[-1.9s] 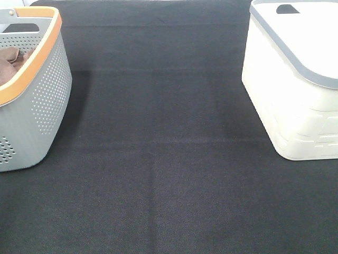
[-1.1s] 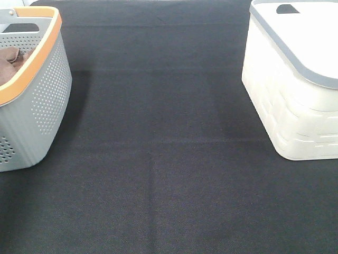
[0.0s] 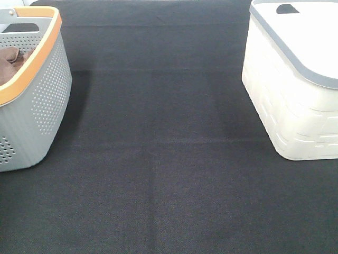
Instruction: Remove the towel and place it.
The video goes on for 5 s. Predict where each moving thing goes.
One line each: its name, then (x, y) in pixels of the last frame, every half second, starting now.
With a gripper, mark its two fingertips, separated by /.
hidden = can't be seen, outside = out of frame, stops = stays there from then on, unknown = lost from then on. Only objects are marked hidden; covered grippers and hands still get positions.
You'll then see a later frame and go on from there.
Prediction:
brown towel: (5, 71) (5, 71) (5, 71) (5, 71) (5, 68) (3, 66) (20, 45) (54, 27) (87, 33) (114, 40) (126, 44)
right gripper: outside outside outside outside outside outside outside outside outside (282, 60)/(305, 38) (236, 60)/(252, 44)

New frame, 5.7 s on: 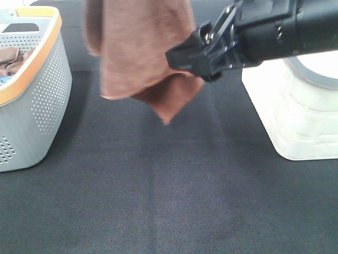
brown towel: (144, 51) (142, 51) (141, 52) (138, 52) (134, 53) (136, 53) (139, 52) (156, 55) (153, 45) (149, 34) (158, 52)
right gripper: (167, 60)/(174, 53) (167, 57)/(172, 49) (166, 53)/(170, 45) (163, 50)/(165, 42) (159, 57)/(160, 50) (161, 71)/(163, 65) (180, 84)/(181, 78) (221, 34)/(222, 29) outside outside outside

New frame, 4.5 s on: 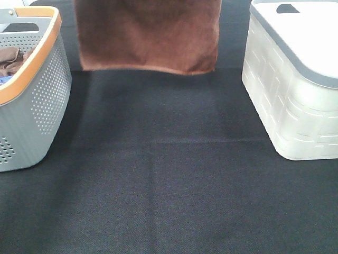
brown towel: (149, 33) (158, 53) (168, 73) (168, 93) (158, 110) (157, 120) (156, 135) (155, 145) stops
left gripper: outside outside (104, 93)/(109, 92) (102, 110)/(108, 109) (87, 127)/(93, 127) (82, 138)/(91, 139) (81, 119)/(105, 123) (79, 79)/(113, 85) (33, 44)/(64, 47) outside outside
right gripper: outside outside (226, 63)/(230, 62) (224, 80)/(228, 79) (227, 121)/(231, 120) (221, 136)/(233, 133) (214, 116)/(242, 112) (216, 82)/(256, 78) (262, 86)/(308, 82) outside outside

